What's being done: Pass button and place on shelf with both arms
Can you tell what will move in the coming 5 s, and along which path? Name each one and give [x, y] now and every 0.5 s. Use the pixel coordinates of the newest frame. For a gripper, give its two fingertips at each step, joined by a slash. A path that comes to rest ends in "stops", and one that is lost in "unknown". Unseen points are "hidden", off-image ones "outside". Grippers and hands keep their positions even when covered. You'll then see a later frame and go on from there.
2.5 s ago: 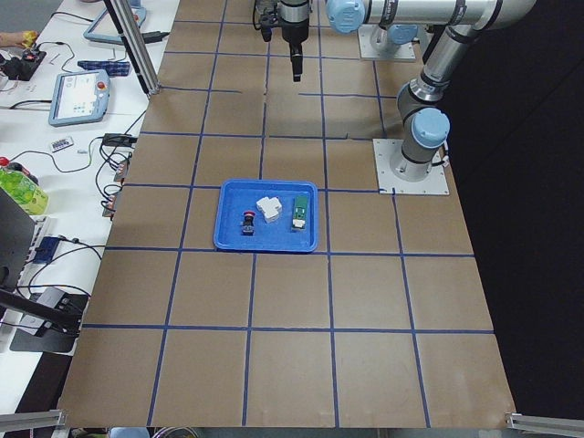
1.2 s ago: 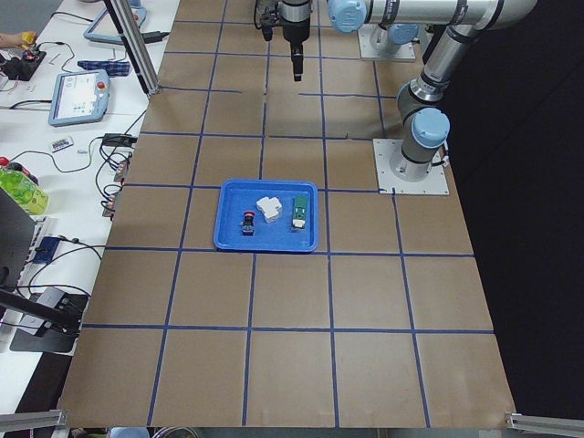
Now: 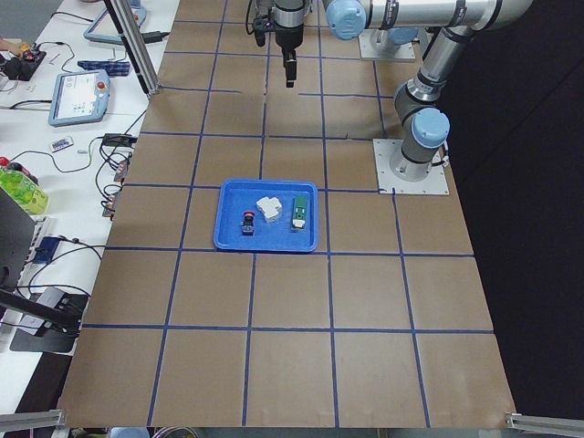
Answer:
robot's left gripper: [290, 88]/[287, 69] [277, 112]/[267, 93] [276, 155]/[253, 140] [275, 187]/[248, 179] [265, 207]/[239, 200] [254, 222]/[229, 216] [254, 226]/[229, 222] [258, 231]/[232, 228] [258, 232]/[235, 229] [252, 232]/[241, 231] [252, 226]/[241, 225]

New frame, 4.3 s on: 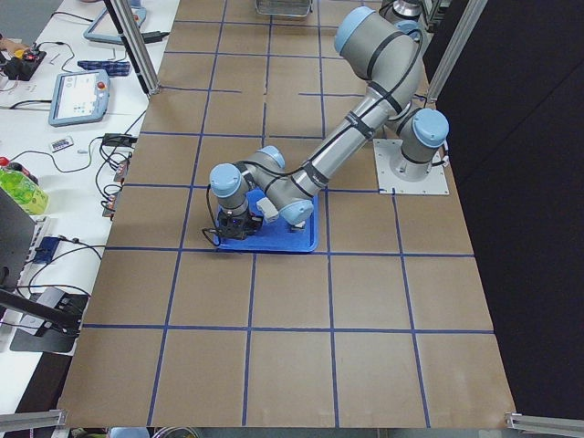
robot's left gripper: [254, 232]/[239, 230] [252, 233]/[241, 231] [251, 204]/[240, 203] [251, 129]/[239, 129] [262, 68]/[251, 69] [278, 41]/[268, 42] [282, 33]/[272, 35] [285, 29]/[275, 30] [284, 27]/[275, 28] [285, 24]/[275, 25] [285, 21]/[276, 22]
robot's right gripper: outside outside outside outside outside outside outside outside outside/[279, 7] [274, 3]/[279, 11] [276, 5]/[281, 12]

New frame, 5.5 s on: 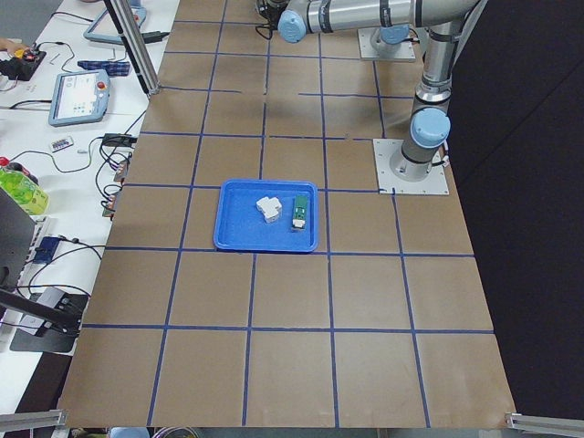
robot's left gripper: [286, 21]/[276, 22] [286, 18]/[276, 19] [286, 17]/[274, 19] [279, 21]/[261, 22] [258, 69]/[241, 60] [269, 93]/[257, 75] [282, 83]/[273, 64] [289, 87]/[285, 69] [293, 87]/[291, 69] stops
robot's right gripper: [276, 7]/[280, 13] [277, 9]/[279, 12] [276, 9]/[278, 12] [276, 7]/[277, 9] outside outside outside outside outside outside outside

